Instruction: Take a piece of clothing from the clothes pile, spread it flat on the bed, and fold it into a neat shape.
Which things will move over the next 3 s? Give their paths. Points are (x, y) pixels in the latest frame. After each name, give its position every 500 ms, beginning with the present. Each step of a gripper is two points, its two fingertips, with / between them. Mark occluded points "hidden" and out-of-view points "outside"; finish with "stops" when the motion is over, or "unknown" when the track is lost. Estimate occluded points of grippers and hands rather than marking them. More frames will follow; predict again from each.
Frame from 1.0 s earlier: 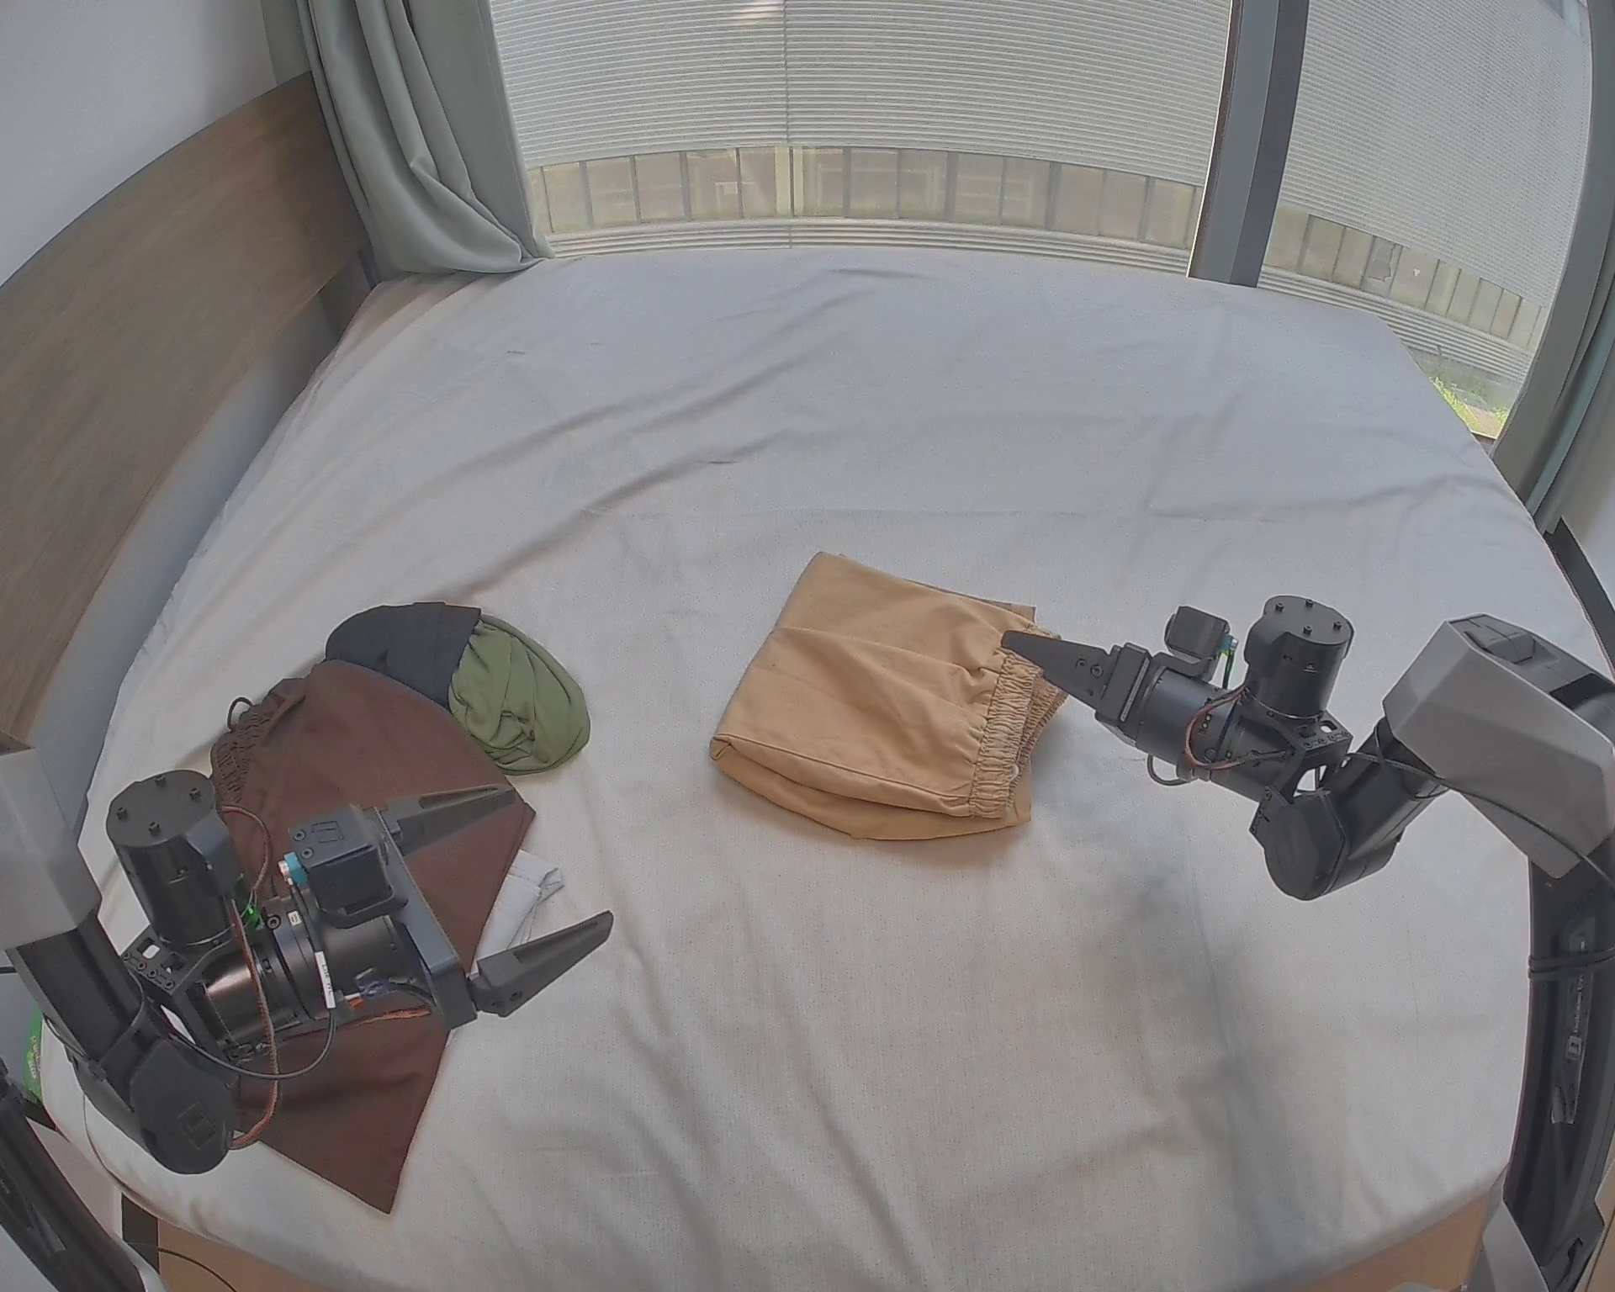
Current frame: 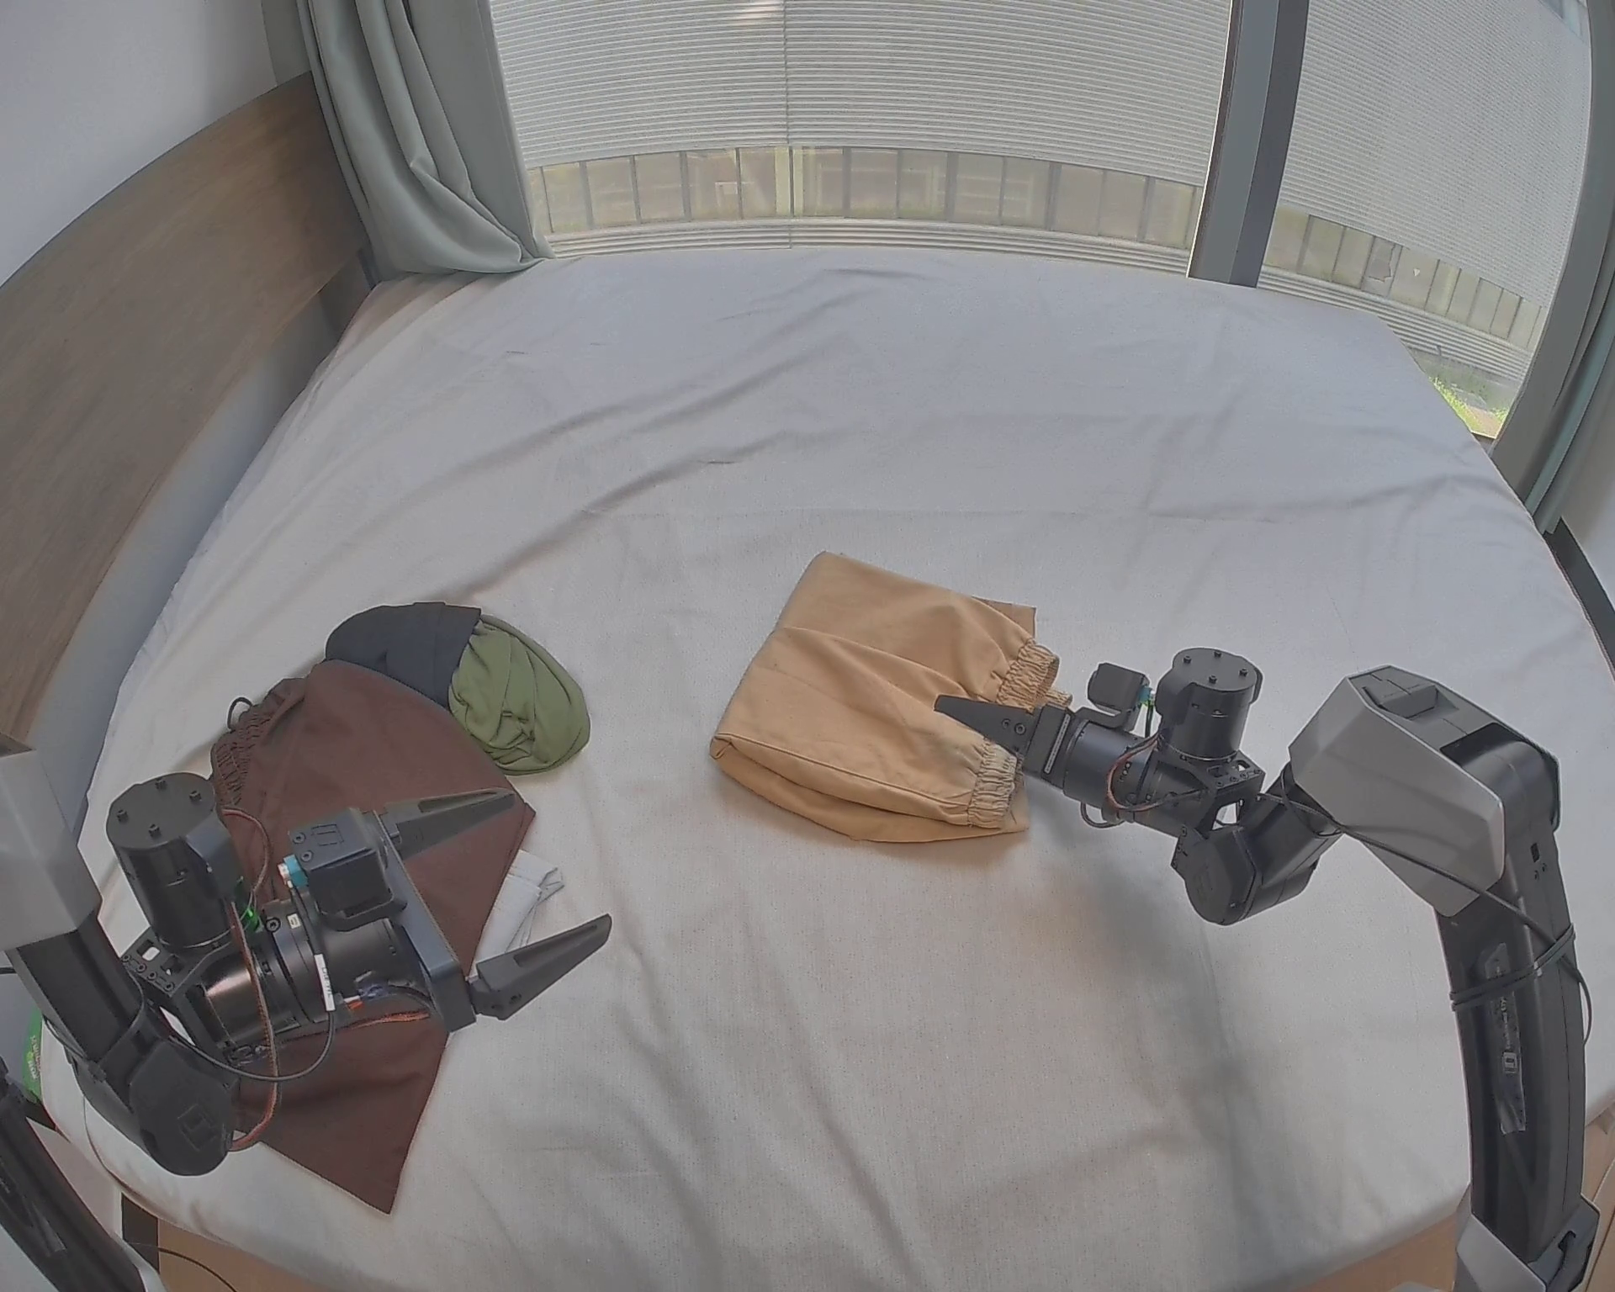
robot's left gripper: (514, 804)/(604, 925) (528, 804)/(620, 935) (562, 858)/(655, 1031) (413, 793)/(534, 975) (192, 755)/(307, 894) (111, 946)/(226, 1084) (115, 1069)/(239, 1181)
robot's right gripper: (942, 701)/(987, 726) (969, 638)/(1015, 663) (1120, 687)/(1187, 662) (1381, 624)/(1443, 566) (1522, 869)/(1563, 747) (1484, 1170)/(1551, 1026) (1530, 1072)/(1611, 1017)

